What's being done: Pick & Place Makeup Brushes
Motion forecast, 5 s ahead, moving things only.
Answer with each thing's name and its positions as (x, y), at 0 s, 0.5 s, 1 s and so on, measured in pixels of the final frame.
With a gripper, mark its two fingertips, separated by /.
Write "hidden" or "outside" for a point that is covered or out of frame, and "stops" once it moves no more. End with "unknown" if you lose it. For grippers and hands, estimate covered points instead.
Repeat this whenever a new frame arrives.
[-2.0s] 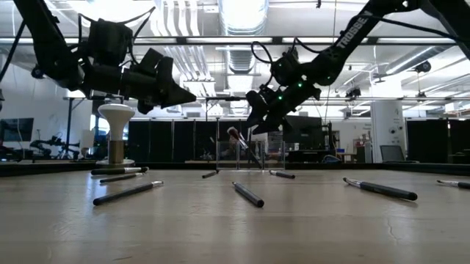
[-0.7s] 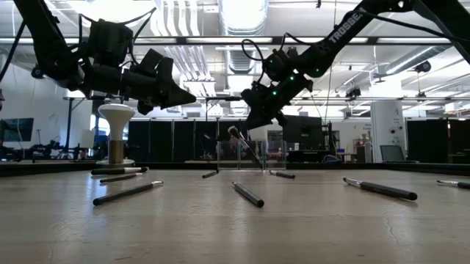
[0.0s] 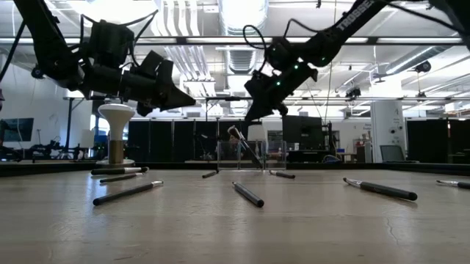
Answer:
slim black and silver makeup brush: (467, 186) (467, 186) (467, 186) (467, 186) (468, 186) (458, 184) (442, 183) stops
robot's right gripper: (246, 120)/(246, 120) (287, 111)/(287, 111) (377, 128)/(377, 129) (444, 170)/(455, 173) (451, 187)/(464, 189) (454, 189)/(457, 189) (414, 159)/(416, 159) (407, 153)/(411, 154) (398, 166)/(407, 167) (411, 185)/(415, 184) (407, 182)/(407, 182)

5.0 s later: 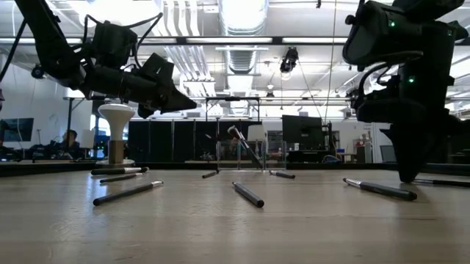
slim black and silver makeup brush: (441, 183) (364, 137) (283, 95) (277, 106) (269, 130) (272, 141) (277, 150) stops
robot's right gripper: (407, 182)/(407, 182) (345, 121)/(345, 121) (270, 68)/(270, 68) (271, 83)/(272, 83) (262, 110)/(262, 110) (264, 123)/(264, 123) (264, 128)/(266, 129) (271, 125)/(272, 125) (281, 144)/(281, 144) stops

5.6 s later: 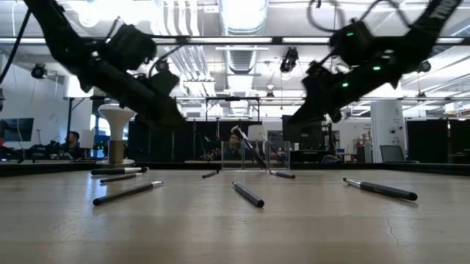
slim black and silver makeup brush: (123, 177) (123, 177) (123, 177) (123, 177) (133, 171) (177, 140) (229, 115) (254, 106) (259, 105) (261, 107) (268, 108)
robot's left gripper: (190, 131)/(190, 131) (134, 147)/(139, 146) (135, 161)/(142, 159) (135, 171)/(142, 170) (142, 173)/(142, 173) (181, 124)/(181, 124) (229, 90)/(229, 90) (256, 75)/(256, 75) (255, 73)/(255, 73) (253, 73)/(253, 73) (219, 77)/(219, 75)
robot's right gripper: (289, 123)/(289, 124) (314, 111)/(314, 111) (316, 112)/(316, 112) (315, 110)/(315, 110) (315, 110)/(315, 110) (316, 110)/(316, 110) (308, 99)/(308, 100) (274, 81)/(278, 92) (246, 87)/(251, 97) (249, 89)/(249, 90) (261, 97)/(261, 97)

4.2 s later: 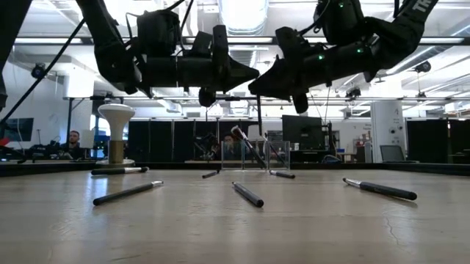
slim black and silver makeup brush: (259, 106) (262, 108) (272, 108) (275, 120) (275, 141) (275, 147) stops
robot's left gripper: (255, 73)/(255, 73) (244, 69)/(245, 67) (207, 75)/(207, 75) (206, 77)/(206, 77) (205, 81)/(205, 81) (205, 83)/(205, 83) (208, 101)/(208, 101) (199, 129)/(199, 129) (150, 135)/(150, 134) (144, 157)/(160, 151) (143, 176)/(160, 173)
robot's right gripper: (248, 89)/(250, 92) (251, 91)/(251, 92) (263, 96)/(263, 96) (265, 113)/(265, 113) (264, 127)/(265, 127) (265, 129)/(268, 130) (278, 109)/(278, 109) (305, 115)/(305, 115) (315, 122)/(315, 122) (315, 121)/(315, 121) (319, 125)/(319, 125)

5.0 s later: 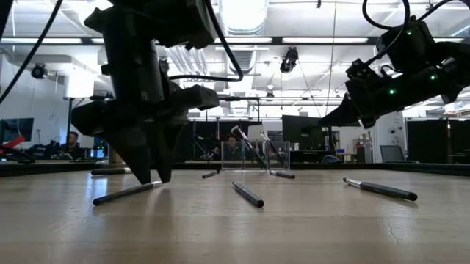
long black and silver makeup brush: (129, 192) (101, 189) (123, 186) (137, 186) (137, 186) (138, 186) (136, 161) (209, 100) (235, 76) (237, 71) (246, 76)
robot's left gripper: (143, 176)/(160, 173) (146, 176)/(147, 176) (174, 117)/(174, 117) (169, 153)/(173, 151) (172, 169)/(181, 168) (176, 175)/(184, 174) (179, 151)/(179, 151) (220, 78)/(220, 78) (241, 38)/(241, 38) (244, 30)/(244, 30) (239, 33)/(239, 32)
robot's right gripper: (319, 125)/(319, 125) (318, 122)/(319, 122) (318, 122)/(318, 122) (318, 121)/(318, 121) (318, 121)/(318, 121) (318, 121)/(318, 121) (318, 122)/(318, 122) (309, 107)/(309, 107) (274, 61)/(274, 67) (235, 48)/(235, 59) (236, 51)/(236, 52)

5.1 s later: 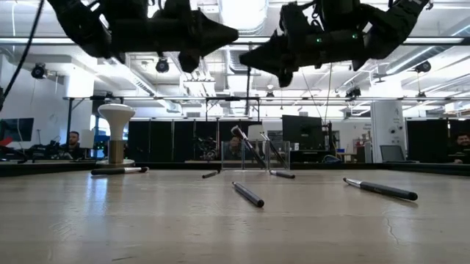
long black and silver makeup brush: (248, 78) (271, 109) (272, 131) (274, 147) stops
robot's left gripper: (234, 35)/(235, 33) (206, 45)/(206, 43) (202, 51)/(202, 49) (202, 53)/(202, 51) (202, 62)/(202, 60) (196, 74)/(196, 74) (195, 75)/(195, 75) (195, 76)/(195, 76) (195, 80)/(195, 80) stops
robot's right gripper: (240, 60)/(240, 61) (262, 97)/(262, 97) (260, 123)/(261, 123) (263, 134)/(264, 135) (268, 130)/(271, 131) (280, 130)/(280, 131) (319, 140)/(319, 141) (357, 164)/(365, 167) (356, 169)/(377, 171) (363, 181)/(377, 181) (359, 182)/(374, 183)

